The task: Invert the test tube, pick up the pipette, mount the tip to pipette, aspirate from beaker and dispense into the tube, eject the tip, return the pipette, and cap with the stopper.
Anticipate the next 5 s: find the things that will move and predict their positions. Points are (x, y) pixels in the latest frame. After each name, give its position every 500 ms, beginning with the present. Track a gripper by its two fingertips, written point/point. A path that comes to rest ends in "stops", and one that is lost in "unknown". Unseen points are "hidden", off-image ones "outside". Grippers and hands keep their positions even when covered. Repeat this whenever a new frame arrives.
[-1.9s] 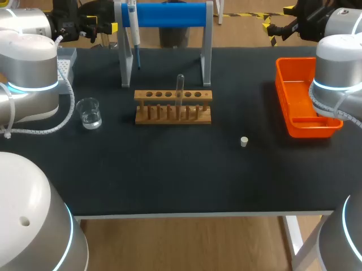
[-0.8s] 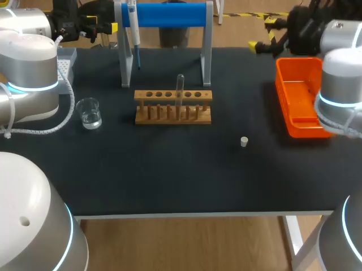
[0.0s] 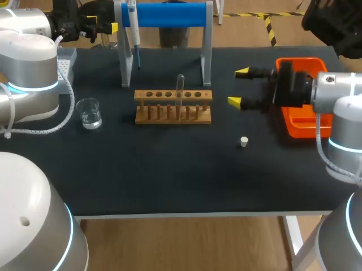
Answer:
robot's left gripper: (98, 19)/(116, 25) (98, 19)/(116, 25) (110, 33)/(128, 44) (126, 68)/(145, 84) (132, 78)/(151, 96) stops
robot's right gripper: (227, 98)/(233, 76) (224, 101)/(231, 78) (224, 101)/(232, 79) (224, 101)/(232, 79) (224, 101)/(232, 79) (224, 101)/(232, 79) (213, 94)/(217, 72) (198, 88)/(198, 67) (186, 93)/(183, 72) (180, 97)/(176, 77) (176, 93)/(174, 80)

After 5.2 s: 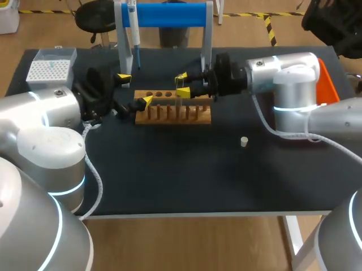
clear glass test tube: (179, 95) (179, 95) (179, 95) (178, 94) (178, 90) (177, 88) (178, 85) (178, 83) (180, 80) (184, 78) (188, 78)
robot's right gripper: (175, 91)/(173, 82) (173, 91)/(172, 82) (172, 88)/(172, 83) (171, 87)/(170, 82) (171, 82)/(170, 77) (170, 79)/(169, 74) (170, 75)/(169, 71) (171, 72)/(171, 68) (172, 67)/(172, 62) (179, 62)/(179, 57) (180, 63)/(180, 58)

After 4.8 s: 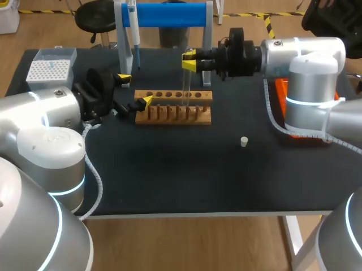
clear glass test tube: (187, 77) (188, 78) (192, 81) (196, 82) (198, 85) (200, 90) stops
robot's left gripper: (132, 79)/(151, 96) (132, 79)/(151, 96) (132, 79)/(151, 96) (132, 79)/(151, 96) (132, 79)/(151, 96) (132, 79)/(151, 96) (132, 79)/(151, 96) (132, 79)/(151, 96) (132, 79)/(151, 96) (132, 78)/(150, 96) (142, 62)/(157, 89)
robot's right gripper: (180, 63)/(180, 58) (181, 61)/(181, 58) (184, 55)/(184, 55) (187, 55)/(187, 58) (189, 59)/(189, 64) (189, 69)/(189, 74) stops

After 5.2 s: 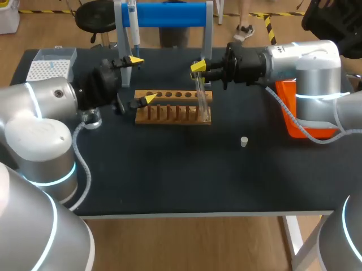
robot's left gripper: (144, 63)/(155, 93) (140, 62)/(148, 93) (147, 64)/(152, 92) (160, 73)/(158, 95) (179, 82)/(177, 104) (194, 83)/(191, 104) (205, 85)/(201, 106) (208, 88)/(205, 104) (210, 92)/(207, 104) (212, 92)/(210, 104) (211, 96)/(210, 101)

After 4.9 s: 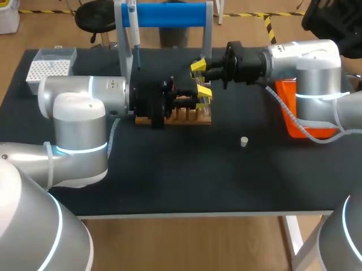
robot's right gripper: (189, 69)/(189, 74) (189, 66)/(189, 78) (190, 60)/(188, 83) (220, 71)/(219, 83) (220, 90)/(224, 87) (216, 106)/(223, 89) (208, 112)/(219, 92) (201, 111)/(212, 92) (195, 110)/(207, 91) (192, 112)/(205, 93) (192, 113)/(205, 94)

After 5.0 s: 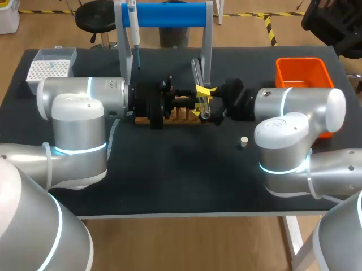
clear glass test tube: (201, 89) (201, 89) (201, 89) (200, 86) (197, 80) (196, 71) (193, 66) (187, 65) (182, 63) stops
robot's left gripper: (210, 96)/(210, 101) (210, 96)/(210, 101) (210, 96)/(210, 101) (210, 96)/(210, 101) (208, 91)/(208, 97) (206, 63)/(206, 71) (207, 60)/(208, 67) (194, 57)/(195, 63) (190, 53)/(192, 59) stops

